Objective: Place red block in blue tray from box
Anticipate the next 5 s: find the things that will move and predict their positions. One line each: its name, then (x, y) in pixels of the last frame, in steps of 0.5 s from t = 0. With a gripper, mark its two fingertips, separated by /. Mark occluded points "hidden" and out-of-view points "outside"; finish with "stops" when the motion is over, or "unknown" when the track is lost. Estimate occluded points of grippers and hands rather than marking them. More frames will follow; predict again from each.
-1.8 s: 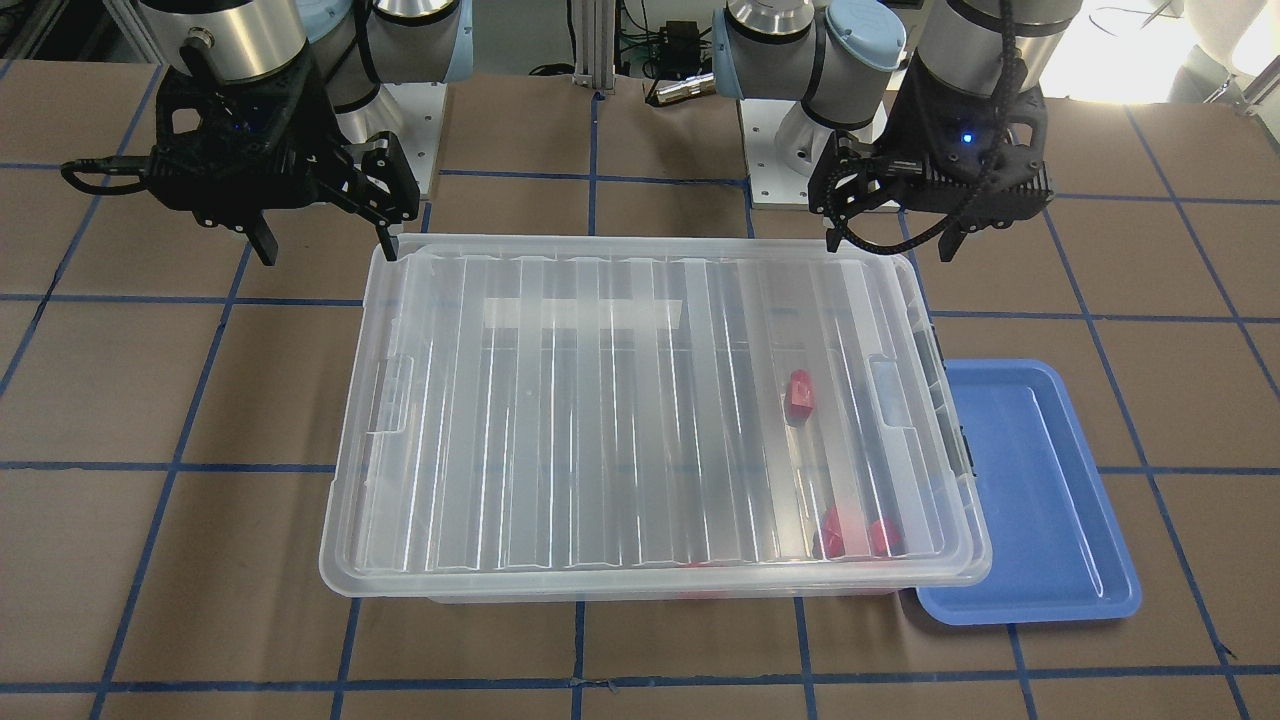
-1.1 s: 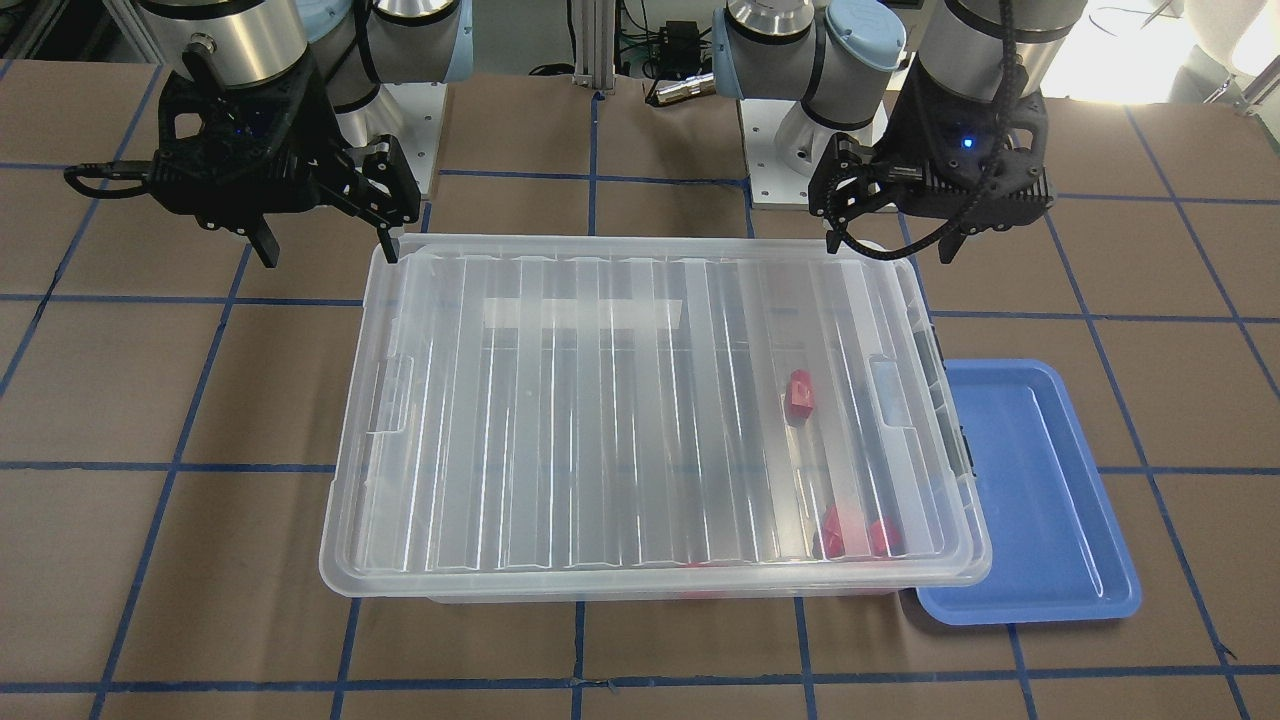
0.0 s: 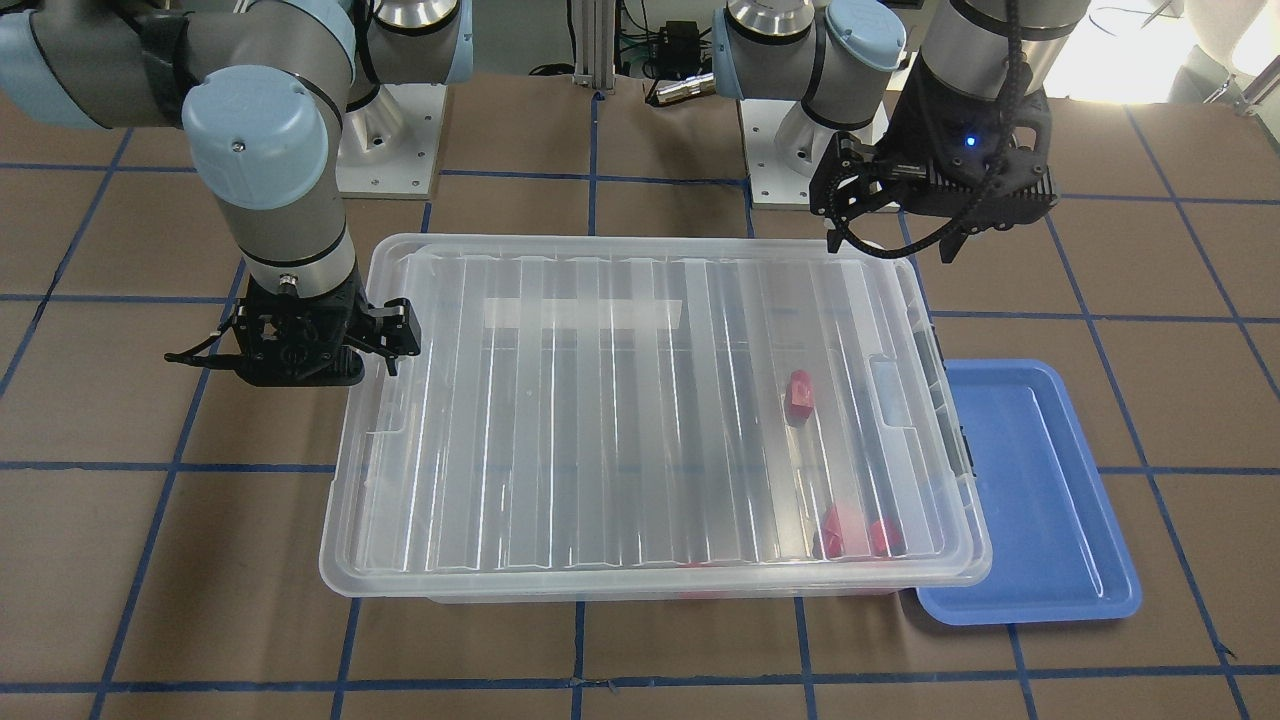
clear plastic lid: (648, 408) (568, 407) (488, 405) (424, 404) stops
robot's left gripper: (936, 258)/(834, 248) (937, 257)/(835, 248) (935, 260)/(833, 250) (934, 260)/(833, 250) (921, 275)/(823, 265) (889, 330)/(801, 322) (863, 359)/(786, 355) (844, 364)/(773, 365) (838, 367)/(770, 369) (831, 377)/(764, 379) (823, 392)/(761, 394)
robot's right gripper: (391, 367)/(301, 368) (328, 375)/(232, 373) (181, 374)/(80, 365) (145, 370)/(42, 359) (226, 303)/(111, 302) (345, 272)/(231, 276) (361, 269)/(249, 276) stops

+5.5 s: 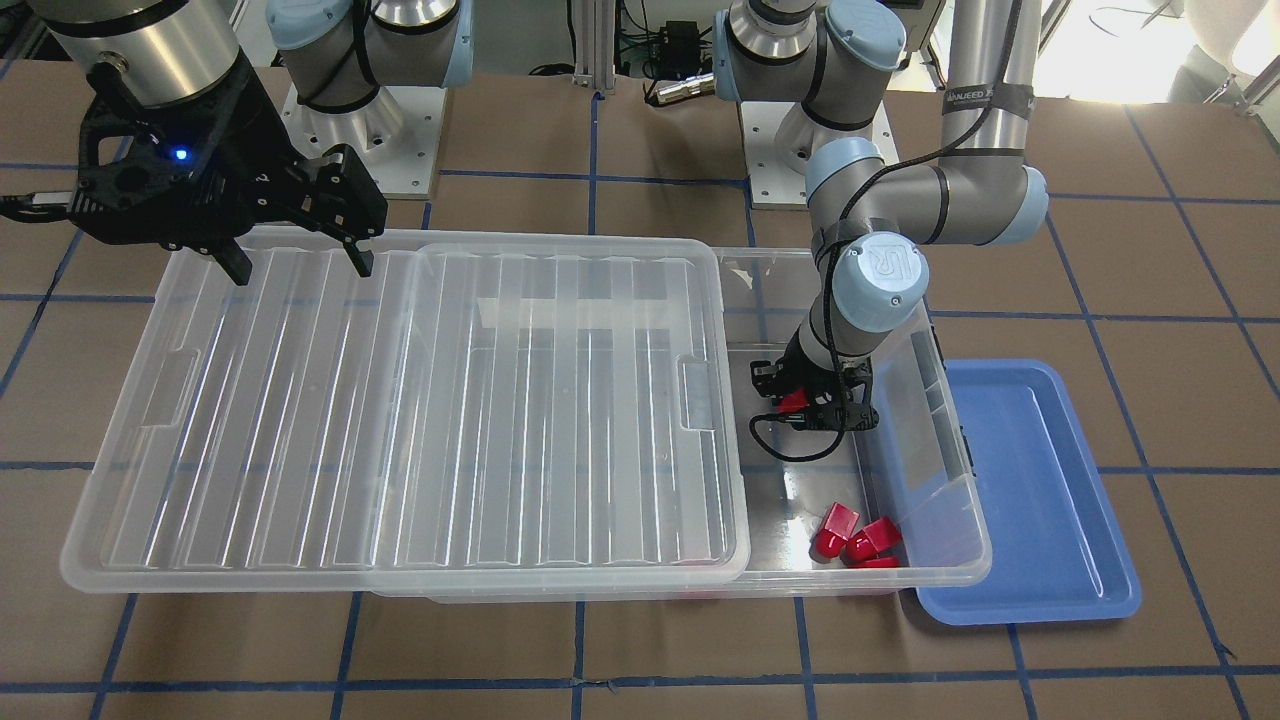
clear plastic lid: (424, 404) (424, 404) (424, 404) (424, 404) (424, 404) (424, 404) (426, 404) (441, 405) (457, 407) (476, 408) (574, 408)
red block: (794, 400) (821, 385) (868, 379) (957, 394) (1037, 410) (1025, 441) (1014, 468) (1010, 468) stops
robot's left gripper: (802, 398)/(774, 399) (817, 400)/(791, 400) (860, 364)/(830, 364) (962, 366)/(930, 364) (1043, 410)/(1016, 405) (1028, 453)/(1004, 449) (1021, 465)/(996, 461) (1064, 451)/(994, 437) (1009, 363)/(915, 349) (923, 275)/(818, 261) (918, 274)/(816, 261)
robot's right gripper: (363, 268)/(252, 276) (364, 268)/(252, 275) (364, 268)/(252, 275) (360, 268)/(248, 275) (339, 274)/(227, 280) (182, 285)/(69, 293) (65, 310)/outside (89, 343)/outside (127, 345)/(41, 349) (192, 360)/(106, 366) (289, 368)/(204, 375)

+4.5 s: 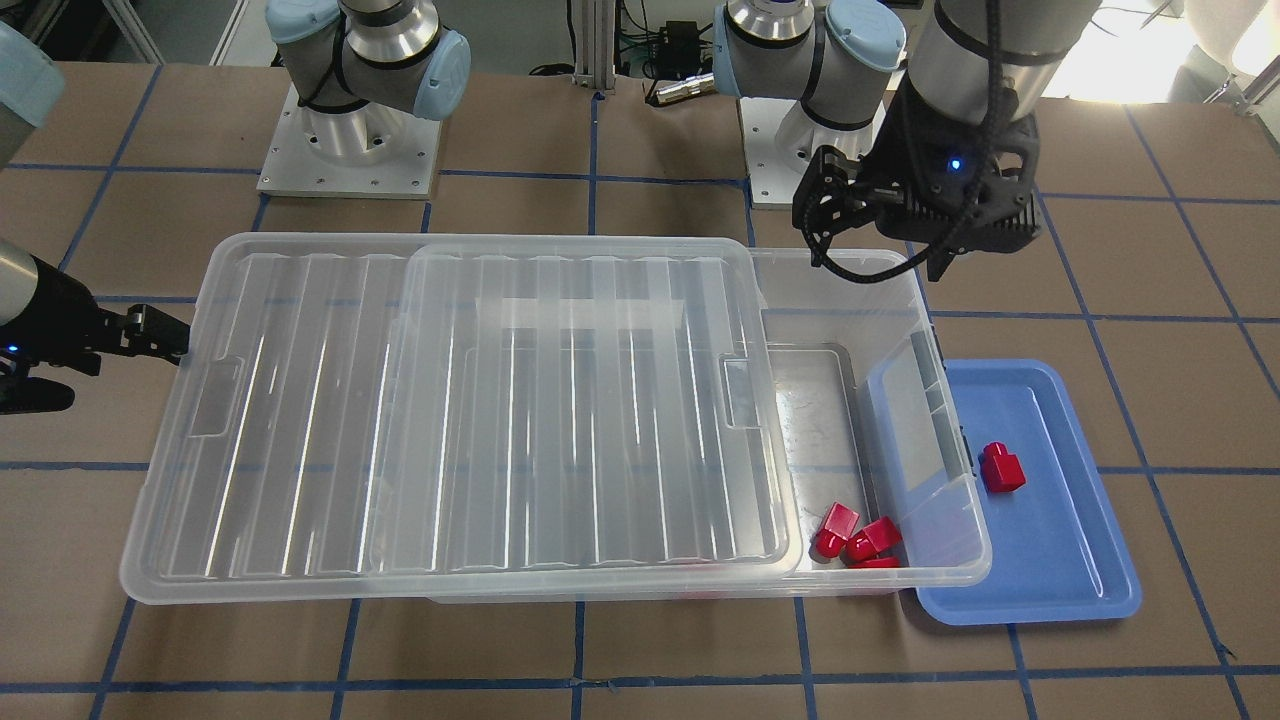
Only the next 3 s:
clear plastic lid: (472, 408) (570, 408) (638, 408) (645, 408) stops
robot's right gripper: (188, 359)/(102, 366) (286, 368)/(201, 375) (348, 374)/(261, 380) (339, 374)/(246, 380) (356, 286)/(243, 285) (373, 243)/(259, 240) (370, 245)/(256, 242)

